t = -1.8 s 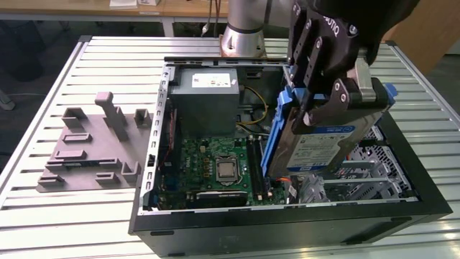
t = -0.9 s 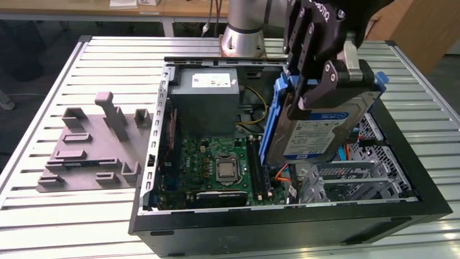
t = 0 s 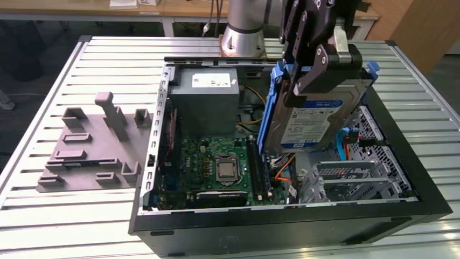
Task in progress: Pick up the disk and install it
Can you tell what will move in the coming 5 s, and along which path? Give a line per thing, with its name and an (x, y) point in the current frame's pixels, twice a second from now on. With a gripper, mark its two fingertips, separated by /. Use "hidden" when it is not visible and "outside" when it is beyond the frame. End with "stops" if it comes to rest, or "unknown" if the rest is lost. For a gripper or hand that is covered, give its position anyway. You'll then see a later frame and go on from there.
hard drive in blue caddy: (311, 108) (309, 103) (307, 97) (304, 92) (304, 91) (304, 91) (304, 91) (305, 92) (305, 93) (306, 95) (307, 96)
gripper: (287, 86)/(293, 102) (286, 80)/(291, 96) (284, 75)/(289, 90) (282, 70)/(287, 84) (281, 66)/(285, 79) (281, 66)/(285, 80) (282, 68)/(286, 82) (282, 69)/(286, 82) (282, 69)/(286, 83) (283, 73)/(288, 87) (284, 73)/(289, 87)

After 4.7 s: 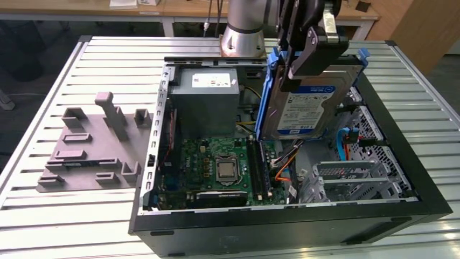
hard drive in blue caddy: (307, 96) (308, 96) (308, 96) (309, 97) (311, 99) (312, 101) (314, 103) (315, 104) stops
gripper: (283, 73)/(288, 87) (285, 73)/(290, 87) (286, 73)/(291, 87) (286, 73)/(291, 88) (287, 76)/(292, 90) (289, 81)/(294, 96) (289, 81)/(294, 96) (292, 81)/(297, 96) stops

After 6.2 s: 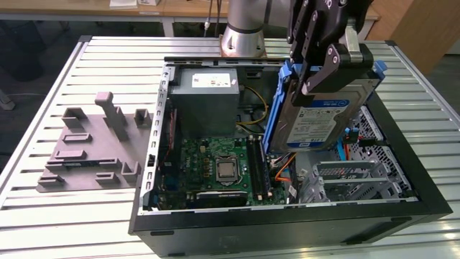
hard drive in blue caddy: (318, 108) (318, 108) (319, 108) (321, 107) (322, 108) (323, 108) (323, 109) (323, 109) (323, 109) (326, 109) (329, 109)
gripper: (294, 85)/(300, 101) (294, 85)/(300, 101) (294, 85)/(300, 100) (296, 85)/(302, 100) (299, 86)/(305, 102) (299, 86)/(305, 102) (300, 86)/(306, 102) (299, 86)/(305, 102) (299, 86)/(305, 102) (300, 86)/(306, 102) (305, 86)/(312, 102)

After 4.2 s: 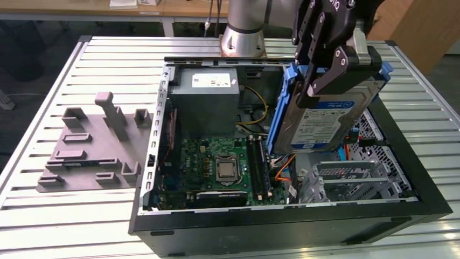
hard drive in blue caddy: (323, 109) (327, 109) (330, 110) (331, 113) (334, 114) (336, 116) (339, 117) (340, 118) stops
gripper: (299, 86)/(305, 102) (303, 86)/(309, 102) (306, 86)/(312, 102) (307, 90)/(313, 107) (311, 91)/(317, 107) (313, 91)/(320, 108) (314, 94)/(321, 110) (317, 94)/(324, 111) stops

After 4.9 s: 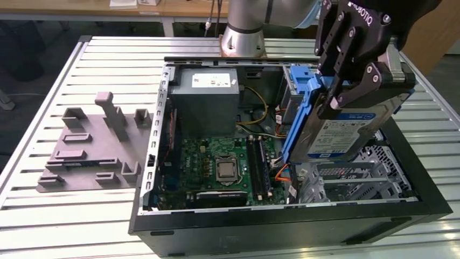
hard drive in blue caddy: (342, 120) (345, 122) (347, 123) (349, 124) (354, 125) (359, 126) (362, 126) (365, 127) (370, 128) (374, 130) (378, 132)
gripper: (319, 96)/(326, 113) (323, 97)/(330, 114) (326, 98)/(333, 115) (328, 101)/(335, 118) (331, 102)/(338, 119) (337, 102)/(345, 119) (342, 102)/(349, 119) (348, 104)/(356, 121) (353, 106)/(362, 123) (355, 107)/(364, 124) (360, 108)/(369, 125)

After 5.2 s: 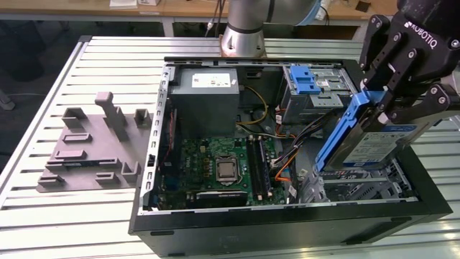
hard drive in blue caddy: (379, 132) (379, 134) (379, 135) (379, 136) (378, 138) (377, 140) (376, 141) (374, 143) (372, 145) (370, 148) (369, 149)
gripper: (360, 108)/(369, 125) (362, 109)/(371, 126) (362, 110)/(372, 127) (363, 112)/(372, 129) (363, 114)/(372, 131) (362, 115)/(371, 132) (361, 117)/(370, 134) (359, 120)/(368, 137) (357, 123)/(366, 139) (356, 125)/(364, 142) (354, 128)/(362, 145)

